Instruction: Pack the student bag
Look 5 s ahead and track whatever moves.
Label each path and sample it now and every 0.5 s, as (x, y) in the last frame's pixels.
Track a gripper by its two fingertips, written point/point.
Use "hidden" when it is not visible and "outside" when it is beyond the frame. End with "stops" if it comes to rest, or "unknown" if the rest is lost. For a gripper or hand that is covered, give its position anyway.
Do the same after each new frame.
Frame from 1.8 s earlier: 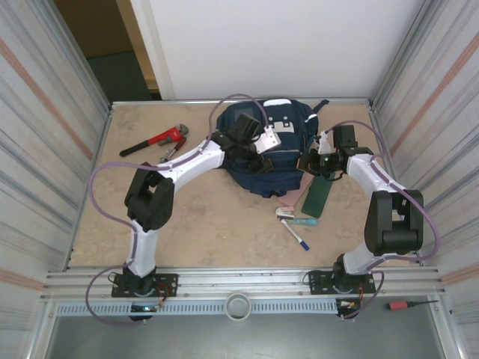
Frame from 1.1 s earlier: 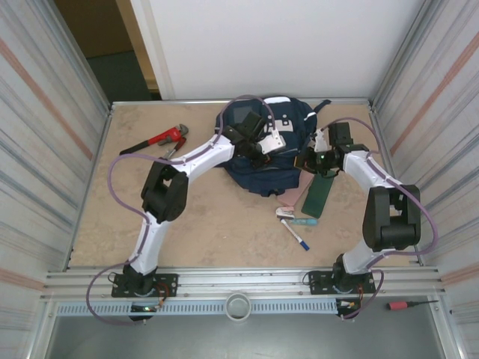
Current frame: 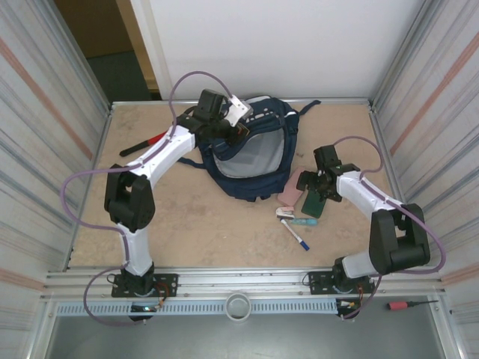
dark green notebook: (319, 193) (319, 193) (308, 173) (291, 157) (255, 149) (242, 138) (239, 137) (236, 136) stops
left gripper: (247, 132)/(244, 135) (249, 132)/(245, 136) (248, 130)/(245, 134) (248, 126)/(246, 130) (248, 117)/(245, 121) (243, 115)/(241, 119) (237, 112)/(235, 116) stops
right gripper: (297, 187)/(302, 174) (301, 195)/(306, 182) (292, 182)/(295, 172) (278, 168)/(279, 161) (248, 152)/(250, 146) (254, 139)/(257, 131) (279, 172)/(283, 160) (291, 191)/(296, 177) (305, 186)/(311, 174) (304, 186)/(310, 174) (292, 190)/(299, 177)

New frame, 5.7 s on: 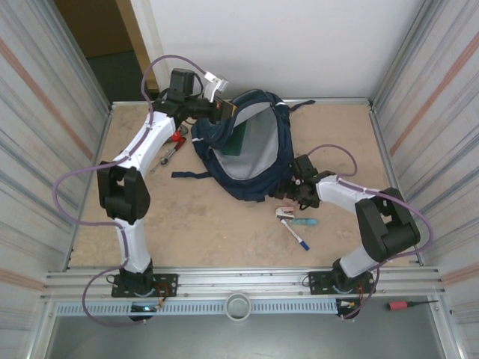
navy blue backpack: (244, 145) (244, 145) (244, 144) (243, 144) (243, 143) (242, 142) (242, 142) (243, 142) (248, 143) (255, 145) (257, 146)
pink pencil case: (296, 185) (307, 181) (317, 178) (275, 158) (258, 135) (252, 133) (251, 133) (252, 130) hidden hidden hidden
left gripper: (236, 108)/(234, 113) (237, 109)/(235, 114) (238, 110)/(236, 114) (239, 111)/(237, 115) (240, 111)/(238, 116) (242, 113)/(240, 117) (246, 120)/(244, 124) (251, 127)/(249, 132) (257, 136)/(254, 141) (264, 145)/(259, 152) (236, 160)/(231, 168)
right gripper: (276, 196)/(282, 182) (289, 189)/(295, 176) (302, 183)/(307, 171) (266, 167)/(269, 157) (248, 141)/(250, 131) (249, 148)/(252, 136) (249, 148)/(253, 138) (272, 155)/(276, 144) (290, 152)/(295, 141) (303, 141)/(307, 131) (295, 163)/(300, 153)

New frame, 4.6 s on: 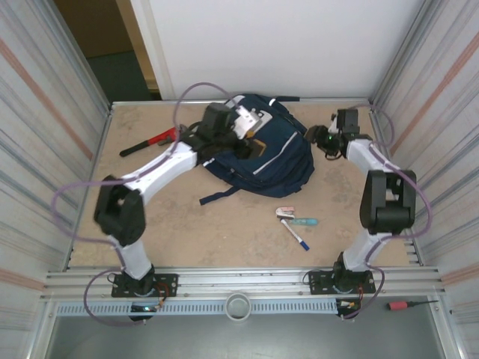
left gripper: (265, 147)/(260, 154) (228, 163)/(224, 171) stops
right gripper: (305, 138)/(310, 129) (293, 170)/(297, 159) (303, 150)/(308, 140) (293, 150)/(297, 140) (251, 176)/(252, 166) (245, 179)/(246, 169) (247, 178)/(248, 171) (250, 178)/(251, 172) (259, 179)/(259, 174) (269, 181)/(269, 175) (268, 180)/(269, 174)

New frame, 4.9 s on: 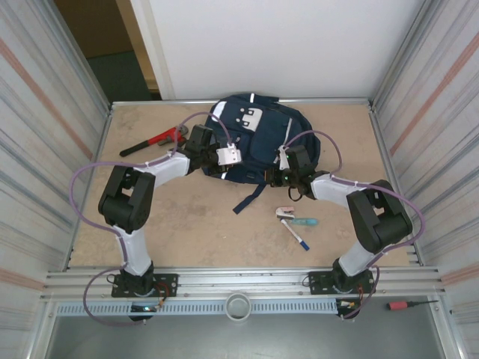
left gripper: (229, 165)/(227, 169) (229, 165)/(227, 169) (242, 162)/(238, 177) (253, 169)/(250, 179) (250, 171)/(247, 178) (249, 171)/(246, 178) (249, 170)/(246, 178) (249, 169)/(246, 177) (248, 168)/(245, 176) (246, 165)/(244, 174) (247, 164)/(245, 174)
right gripper: (266, 179)/(266, 174) (278, 181)/(279, 175) (272, 183)/(272, 177) (270, 182)/(271, 176) (265, 184)/(266, 178) (262, 188)/(263, 182) (264, 187)/(264, 181) (263, 183)/(263, 177) (267, 182)/(267, 176) (276, 181)/(277, 175) (281, 181)/(281, 175)

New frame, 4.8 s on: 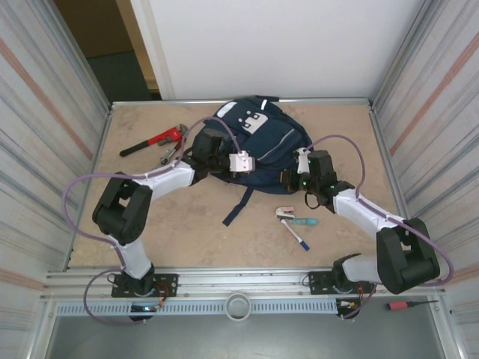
navy blue backpack: (257, 144) (258, 147) (260, 149) (258, 150) (257, 151) (258, 152) (257, 152) (254, 153) (251, 155) (247, 155) (243, 155)
left gripper: (245, 163)/(243, 174) (249, 166)/(247, 175) (252, 169)/(250, 177) (248, 159)/(247, 177) (253, 156)/(251, 179) (262, 162)/(258, 176) (256, 164)/(254, 169) (256, 165)/(254, 169) (256, 165)/(254, 170) (243, 155)/(245, 174) (242, 153)/(243, 178)
right gripper: (281, 180)/(282, 174) (280, 181)/(280, 175) (278, 182)/(278, 176) (277, 181)/(277, 175) (275, 180)/(275, 174) (278, 178)/(279, 172) (285, 174)/(285, 168) (278, 175)/(278, 169) (271, 176)/(271, 170) (269, 176)/(269, 170) (265, 176)/(265, 170)

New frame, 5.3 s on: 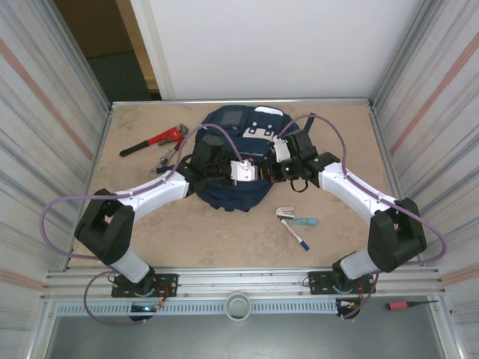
navy blue backpack: (242, 156) (237, 154) (237, 153) (239, 153) (247, 152) (257, 149) (266, 147) stops
left gripper: (252, 160)/(249, 181) (242, 165)/(241, 169) (237, 164)/(236, 168) (238, 165)/(237, 170) (238, 167)/(235, 172) (236, 168)/(232, 174) (238, 170)/(232, 176) (247, 172)/(242, 178) (246, 172)/(241, 178) (246, 168)/(241, 175) (246, 165)/(242, 171)
right gripper: (261, 177)/(261, 171) (276, 167)/(276, 162) (274, 166)/(274, 161) (284, 161)/(285, 154) (289, 165)/(290, 157) (289, 171)/(291, 163) (285, 172)/(288, 164) (269, 156)/(271, 148) (269, 154)/(272, 147) (269, 151)/(272, 144) (268, 148)/(271, 142)

